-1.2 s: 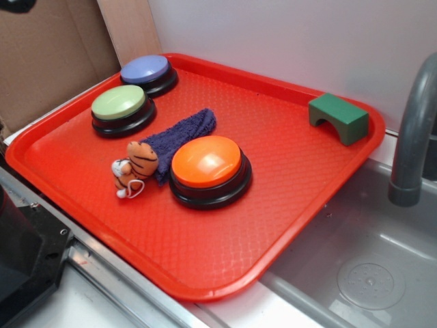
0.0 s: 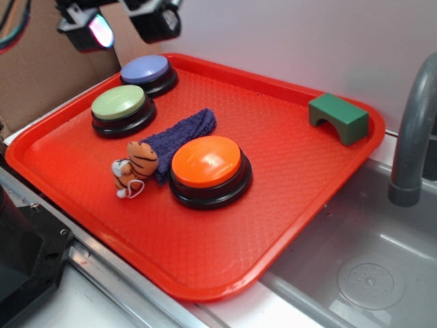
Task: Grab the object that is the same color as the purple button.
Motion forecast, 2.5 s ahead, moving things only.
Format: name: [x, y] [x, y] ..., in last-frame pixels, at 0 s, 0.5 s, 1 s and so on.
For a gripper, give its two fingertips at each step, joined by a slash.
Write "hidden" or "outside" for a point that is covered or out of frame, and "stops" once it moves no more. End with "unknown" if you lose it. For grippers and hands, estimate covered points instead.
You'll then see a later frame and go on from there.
dark purple cloth: [176, 140] [176, 140] [175, 141] [174, 138] [171, 118] [169, 98]
small plush tiger: [135, 168] [135, 168] [135, 168] [135, 170] [136, 174] [137, 179]
robot's right gripper: [116, 52]/[167, 42] [178, 103]/[226, 95] [181, 131]/[227, 130] [185, 133]/[221, 132] [189, 133]/[212, 132] [190, 84]/[209, 82]

